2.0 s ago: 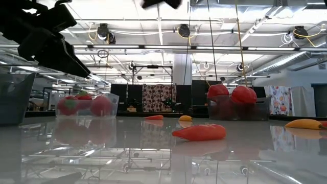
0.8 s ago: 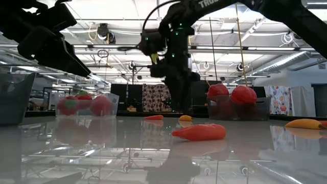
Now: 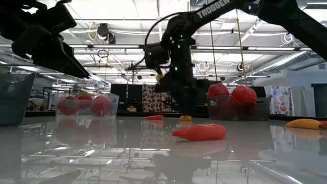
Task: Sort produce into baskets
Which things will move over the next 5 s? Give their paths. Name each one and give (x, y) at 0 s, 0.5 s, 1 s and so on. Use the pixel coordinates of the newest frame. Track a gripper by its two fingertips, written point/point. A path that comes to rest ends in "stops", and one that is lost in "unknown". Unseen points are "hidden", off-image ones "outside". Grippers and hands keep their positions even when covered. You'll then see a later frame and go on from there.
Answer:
yellow pepper: (185, 118) (185, 118) (158, 108) hidden hidden hidden hidden hidden hidden hidden hidden
robot's left gripper: (90, 76)/(86, 76) (90, 76)/(86, 76) (90, 76)/(86, 76) (90, 75)/(87, 75) (93, 68)/(95, 68) (92, 69)/(95, 69) (92, 69)/(94, 69) (92, 68)/(95, 69) (92, 70)/(93, 70) stops
robot's right gripper: (184, 115)/(190, 114) (187, 126)/(191, 125) (165, 113)/(165, 113) (51, 48)/(53, 49) outside outside outside (18, 29)/(38, 43) (193, 62)/(192, 60) (292, 96)/(296, 92) (307, 125)/(313, 122)

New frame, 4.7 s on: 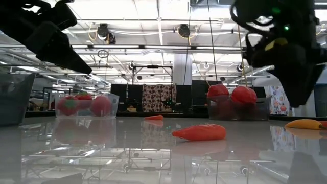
yellow pepper: (304, 124) (303, 124) (299, 120) (254, 91) (138, 47) hidden hidden hidden hidden hidden hidden
robot's right gripper: (298, 108)/(304, 105) (305, 132)/(312, 130) (310, 129)/(310, 128) (269, 104)/(270, 104) (106, 42)/(106, 43) outside outside outside/(26, 25) (259, 35)/(249, 41) outside outside

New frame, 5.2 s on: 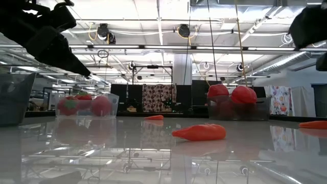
orange carrot: (200, 132) (200, 134) (200, 132) (200, 132) (200, 132) (200, 132) (200, 132) (200, 132) (200, 132) (199, 133) (146, 119)
robot's right gripper: outside outside (303, 62)/(302, 64) outside outside outside (59, 10)/(75, 26) (168, 47)/(162, 64) (210, 64)/(198, 76) (211, 152)/(195, 141) (135, 138)/(135, 138)

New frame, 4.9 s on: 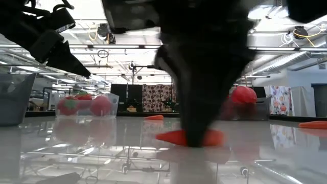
orange carrot: (192, 137) (9, 62) hidden hidden hidden hidden hidden hidden hidden hidden hidden
robot's left gripper: (88, 73)/(91, 74) (88, 73)/(91, 74) (83, 80)/(86, 84) (83, 80)/(86, 84) (84, 81)/(86, 83) (80, 87)/(81, 88) (82, 85)/(84, 85) (82, 85)/(84, 85) (83, 83)/(85, 84) stops
robot's right gripper: (182, 149)/(180, 146) outside outside (18, 13)/(40, 25) (202, 48)/(200, 50) (274, 78)/(273, 78) (311, 122)/(317, 120) (318, 132)/(319, 131) (201, 54)/(201, 55) outside outside

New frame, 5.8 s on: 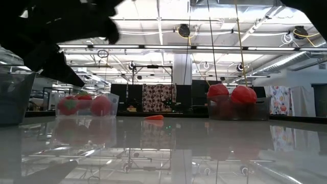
orange carrot: (155, 118) (155, 118) (155, 118) (152, 116) (136, 107) (56, 59) (2, 14) hidden hidden hidden hidden
robot's left gripper: (83, 82)/(85, 85) (83, 82)/(85, 85) (83, 83)/(85, 85) (81, 84)/(82, 87) (81, 84)/(82, 88) (82, 80)/(82, 83) (79, 66)/(72, 67) (81, 60)/(78, 61) stops
robot's right gripper: (14, 24)/(36, 39) (130, 96)/(135, 95) (145, 106)/(150, 105) (149, 122)/(152, 120) (142, 115)/(143, 115) (58, 72)/(58, 72) outside outside (67, 4)/(80, 21) (213, 46)/(206, 52) (318, 63)/(284, 68)

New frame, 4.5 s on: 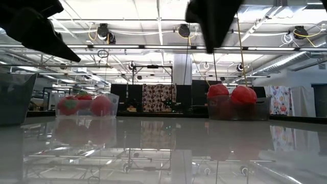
robot's left gripper: (81, 60)/(80, 59) (80, 62)/(78, 60) (76, 75)/(71, 74) (81, 69)/(76, 68) (83, 58)/(77, 57) (74, 39)/(64, 33) (69, 45)/(62, 37) (68, 50)/(60, 42) stops
robot's right gripper: (213, 46)/(206, 52) (318, 63)/(284, 68) outside outside outside (271, 67)/(270, 67) outside outside outside outside outside

